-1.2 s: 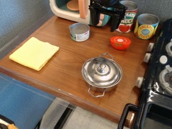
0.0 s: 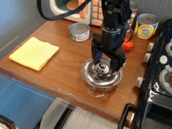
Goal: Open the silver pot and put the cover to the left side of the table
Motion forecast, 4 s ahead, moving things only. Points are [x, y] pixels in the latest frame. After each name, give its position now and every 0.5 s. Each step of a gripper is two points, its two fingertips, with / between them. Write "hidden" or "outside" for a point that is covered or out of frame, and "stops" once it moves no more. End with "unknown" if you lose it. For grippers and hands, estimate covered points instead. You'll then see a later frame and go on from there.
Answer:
silver pot lid: [102, 72] [101, 62] [100, 52] [96, 38] [72, 25] [57, 23] [52, 27] [53, 31] [55, 33]
black robot gripper: [96, 64]/[111, 74] [97, 56]/[109, 63] [97, 48]/[106, 52] [94, 35]/[100, 37] [69, 22]/[76, 23] [54, 21]/[61, 22] [49, 25]/[56, 25] [49, 27]/[58, 28] [48, 27]/[62, 29]

